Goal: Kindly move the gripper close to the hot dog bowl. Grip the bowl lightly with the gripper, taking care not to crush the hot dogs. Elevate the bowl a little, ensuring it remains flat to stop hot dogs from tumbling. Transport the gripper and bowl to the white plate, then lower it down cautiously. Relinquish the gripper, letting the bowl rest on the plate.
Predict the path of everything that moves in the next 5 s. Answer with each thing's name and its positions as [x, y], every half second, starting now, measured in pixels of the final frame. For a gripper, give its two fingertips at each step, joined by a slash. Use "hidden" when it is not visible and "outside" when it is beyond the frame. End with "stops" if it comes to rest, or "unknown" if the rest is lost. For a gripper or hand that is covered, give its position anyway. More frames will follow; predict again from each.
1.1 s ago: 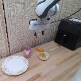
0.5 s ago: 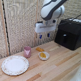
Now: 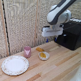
small white bowl: [44, 56] [44, 56] [44, 56] [44, 56] [45, 56] [45, 56] [46, 54] [47, 49] [45, 43] [40, 38] [31, 39]
yellow hot dog: [43, 55] [43, 55] [43, 55] [43, 55] [44, 56] [44, 56] [45, 54] [45, 49] [44, 42] [39, 37] [30, 39]
gripper: [55, 40]/[48, 41] [55, 46]/[49, 47] [56, 51]/[50, 52] [55, 53]/[49, 55] [55, 55]/[48, 56] [53, 57]/[50, 57] [51, 55]/[51, 55] [52, 48]/[52, 48] [51, 42]/[50, 42] [44, 37]/[44, 38] [36, 39]/[36, 39]

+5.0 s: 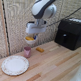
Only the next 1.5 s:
small white bowl: [31, 39] [21, 46] [15, 53] [15, 60]
yellow hot dog: [30, 39] [19, 45] [14, 52] [14, 59]
gripper: [36, 39]/[36, 39] [26, 44]/[25, 44] [20, 52]/[19, 52] [20, 59]/[19, 59]

